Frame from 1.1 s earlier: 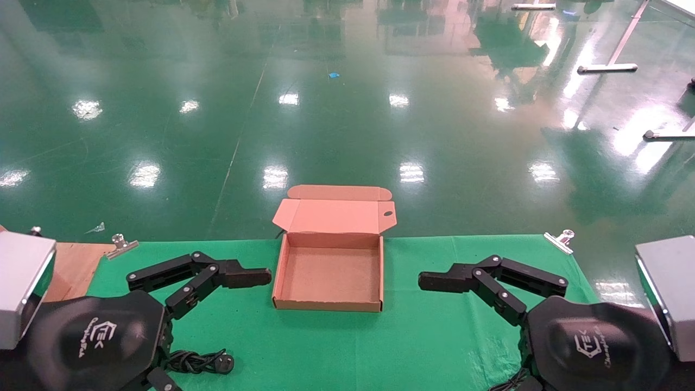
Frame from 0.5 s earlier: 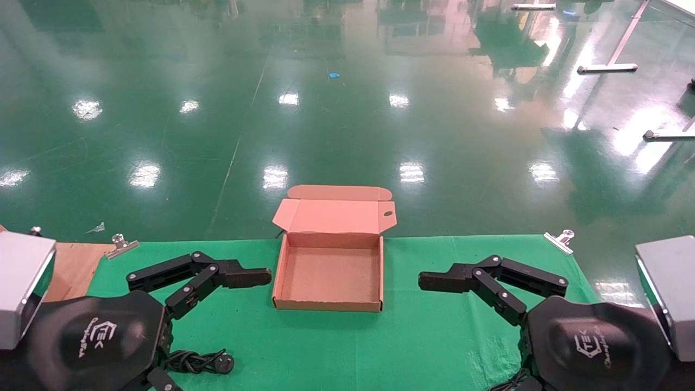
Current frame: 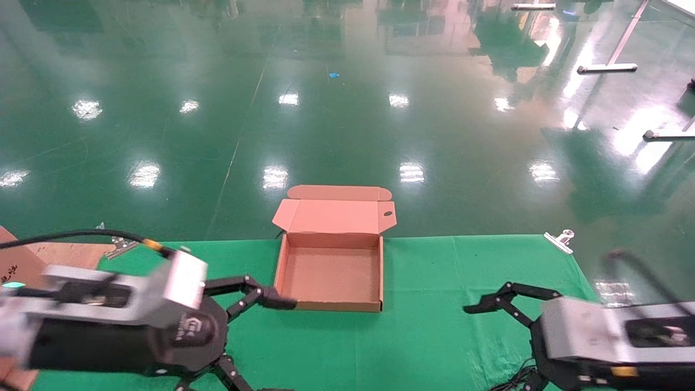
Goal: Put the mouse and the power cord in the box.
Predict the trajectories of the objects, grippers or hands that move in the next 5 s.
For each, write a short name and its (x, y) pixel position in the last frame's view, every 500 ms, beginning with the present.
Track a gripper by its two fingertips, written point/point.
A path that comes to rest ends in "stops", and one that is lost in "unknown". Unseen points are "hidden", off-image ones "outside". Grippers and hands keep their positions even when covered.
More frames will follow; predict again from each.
black bundled power cord: (185, 362) (185, 362) (185, 362) (185, 362) (185, 362) (185, 362) (186, 363) (192, 351) (201, 317) (246, 240) (277, 201)
black wired mouse: (539, 382) (539, 382) (539, 382) (539, 382) (539, 382) (539, 382) (538, 382) (520, 359) (478, 302) (427, 231) (364, 237)
robot's left gripper: (279, 382)/(282, 312) (230, 385)/(241, 332) (211, 373)/(219, 328) (191, 378)/(199, 334) (186, 384)/(194, 339) (189, 384)/(196, 343) (193, 382)/(198, 354) (198, 374)/(200, 363) (206, 349)/(208, 341) (250, 249)/(251, 242) (283, 210)/(283, 204)
robot's right gripper: outside/(469, 334) (534, 387)/(510, 336) outside/(499, 349) outside/(491, 361) outside/(493, 371) outside/(494, 376) outside/(495, 387) outside (493, 331)/(489, 325) (427, 241)/(425, 235) (373, 223)/(371, 217)

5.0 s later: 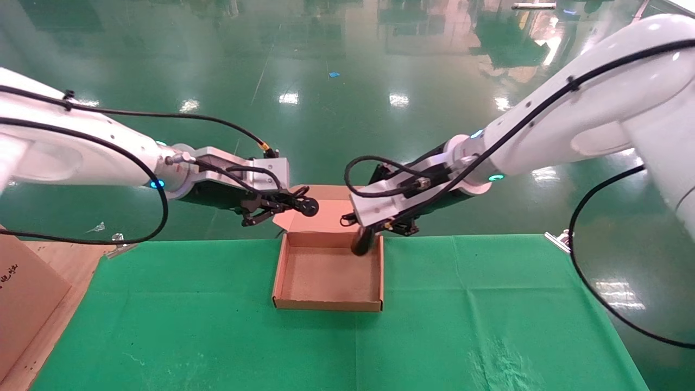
black bundled power cord: (277, 201) (302, 230) (317, 253) (315, 251) (328, 265) (341, 279) stops
black wired mouse: (364, 237) (395, 227) (405, 246) (386, 254) (369, 247) (352, 240) (340, 250) (328, 254) (328, 262) stops
robot's left gripper: (283, 210)/(283, 204) (307, 224)/(307, 218) (324, 242)/(325, 237) (325, 243)/(325, 234) (293, 233)/(291, 210) (252, 239)/(248, 204) (251, 243)/(247, 203) (252, 242)/(248, 202) (271, 247)/(262, 206) (289, 251)/(275, 207) (290, 267)/(274, 214)
robot's right gripper: (373, 223)/(371, 217) (371, 213)/(369, 207) (387, 232)/(385, 226) (380, 243)/(378, 237) (347, 226)/(345, 220) (321, 221)/(319, 216) (320, 232)/(318, 226) (323, 235)/(318, 222) (321, 267)/(316, 235) (316, 305)/(322, 256) (332, 323)/(345, 265)

